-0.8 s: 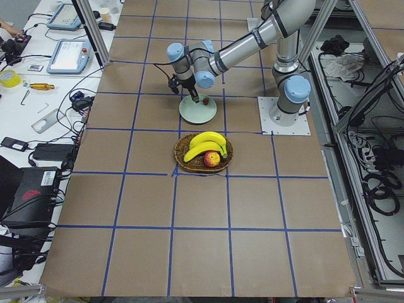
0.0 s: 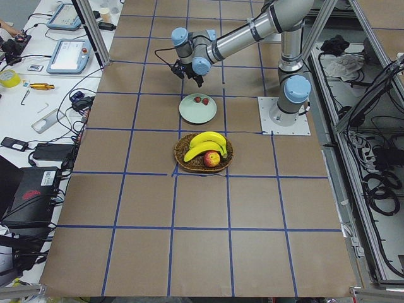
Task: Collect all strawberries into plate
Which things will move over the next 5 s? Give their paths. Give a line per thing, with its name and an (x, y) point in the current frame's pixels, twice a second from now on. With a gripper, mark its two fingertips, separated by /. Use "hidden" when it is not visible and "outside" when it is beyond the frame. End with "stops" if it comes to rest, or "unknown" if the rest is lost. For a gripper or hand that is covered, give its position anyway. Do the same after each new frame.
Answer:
red strawberry: hidden (204, 74) (204, 74) (204, 74) (204, 74) (199, 80) (194, 86) (196, 93) (202, 100) (207, 106) (207, 106)
black robot gripper: (200, 87)/(200, 84) (204, 74)/(205, 72) (204, 73)/(205, 71) (204, 74)/(205, 72) (204, 76)/(204, 73) (199, 82)/(199, 79) (194, 88)/(195, 85) (192, 88)/(192, 85) (192, 84)/(192, 81) (191, 79)/(191, 76) (189, 63)/(189, 60)

